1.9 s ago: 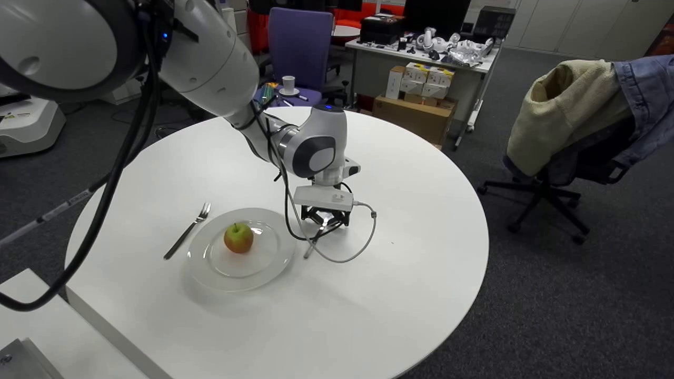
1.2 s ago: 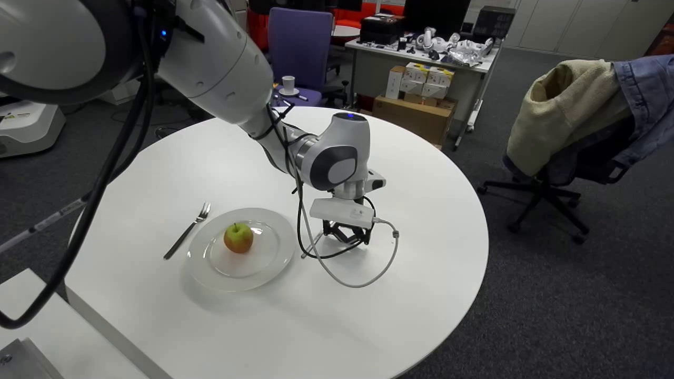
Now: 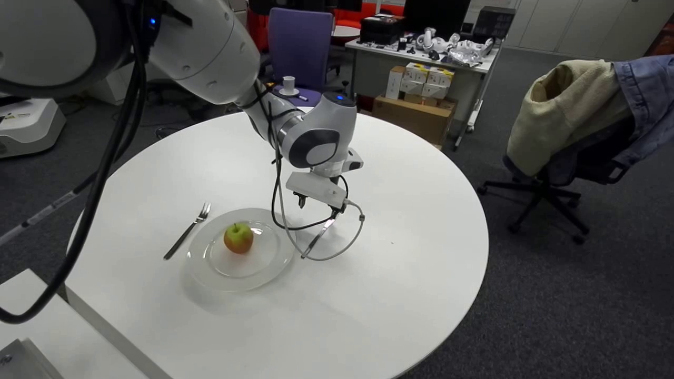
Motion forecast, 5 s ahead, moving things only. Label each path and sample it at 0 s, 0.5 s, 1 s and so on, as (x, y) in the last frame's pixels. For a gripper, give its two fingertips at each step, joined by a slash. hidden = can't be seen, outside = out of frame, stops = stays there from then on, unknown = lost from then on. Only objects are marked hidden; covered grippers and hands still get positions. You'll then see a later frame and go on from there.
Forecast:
gripper: (332, 219)/(304, 209) (333, 222)/(305, 211) (335, 220)/(306, 210) (326, 228)/(299, 215) (325, 240)/(300, 225) (333, 247)/(308, 232) (334, 245)/(309, 230) (337, 242)/(312, 227) (333, 242)/(311, 230) (327, 237)/(320, 232) (325, 235)/(323, 234)

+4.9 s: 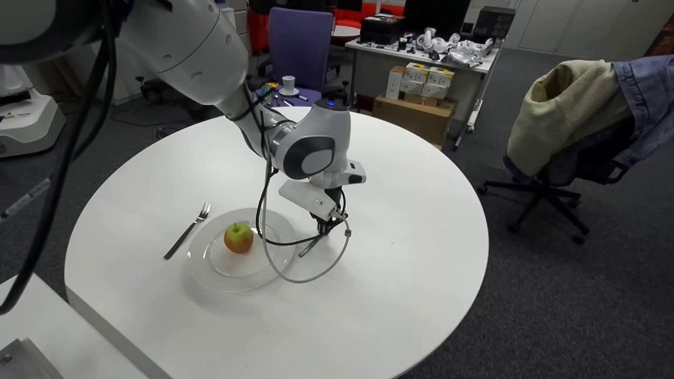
silver table knife: (322, 234) (336, 240) (349, 249) (361, 259) (365, 261) (365, 258) (366, 256) (359, 254) (342, 250) (326, 242) (318, 232)
gripper: (325, 235)/(323, 234) (336, 242)/(333, 240) (353, 249)/(350, 248) (365, 260)/(362, 260) (371, 259)/(367, 261) (370, 256)/(367, 258) (373, 255)/(369, 256) (365, 257)/(361, 258) (349, 255)/(345, 255) (327, 249)/(323, 248) (319, 238)/(316, 237)

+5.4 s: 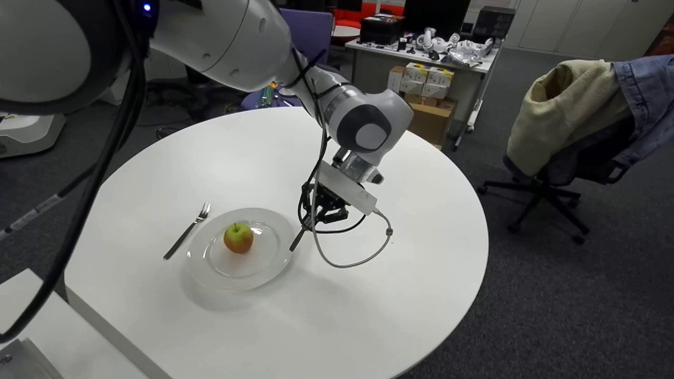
silver table knife: (306, 224) (303, 215) (301, 206) (314, 202) (335, 193) (341, 189) (347, 185) (352, 182) (362, 189) (372, 199) (375, 204)
gripper: (307, 232)/(304, 229) (294, 221)/(291, 219) (301, 209)/(299, 207) (312, 209)/(311, 207) (333, 200)/(332, 197) (339, 196)/(337, 193) (348, 190)/(348, 187) (348, 187)/(347, 185) (360, 195)/(359, 192) (374, 199)/(372, 197) (384, 206)/(382, 204)

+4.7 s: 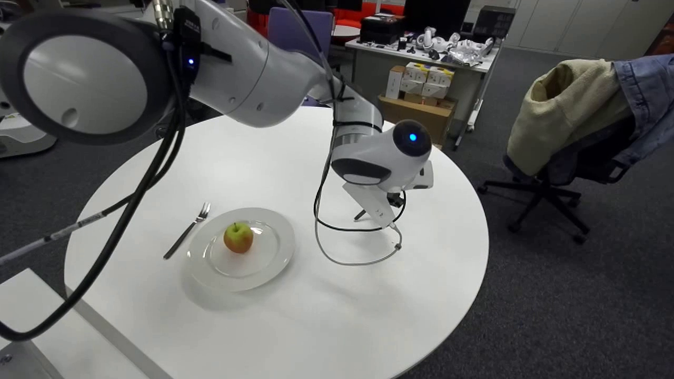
silver table knife: (376, 203) (375, 205) (373, 206) (371, 208) (352, 214) (333, 220) (316, 227) (311, 239) (306, 252) (302, 263) (301, 264)
gripper: (380, 202)/(377, 200) (385, 212)/(382, 211) (388, 213)/(385, 213) (372, 208)/(369, 207) (346, 215)/(343, 214) (330, 222)/(327, 221) (318, 229)/(315, 228) (314, 236)/(310, 236) (311, 250)/(308, 248) (306, 262)/(303, 261) (305, 263)/(302, 262)

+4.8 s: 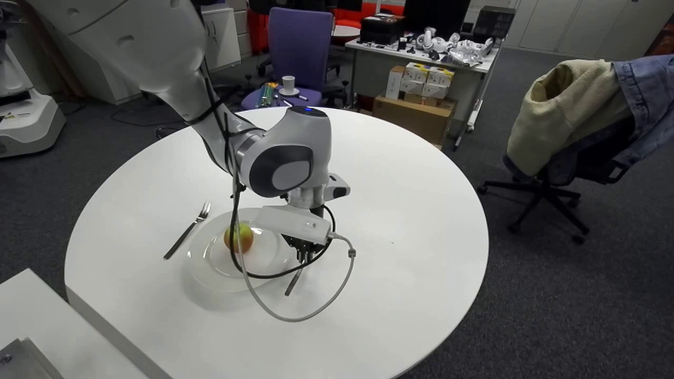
silver table knife: (302, 263) (298, 265) (300, 271) (303, 276) (306, 275) (305, 270) (305, 273) stops
gripper: (307, 263)/(303, 262) (301, 265)/(297, 264) (302, 270)/(298, 269) (307, 277)/(303, 276) (311, 274)/(307, 273) (308, 268)/(305, 267) (309, 275)/(305, 274) (309, 278)/(305, 277) (314, 280)/(300, 275) (340, 275)/(307, 264) (344, 235)/(311, 223)

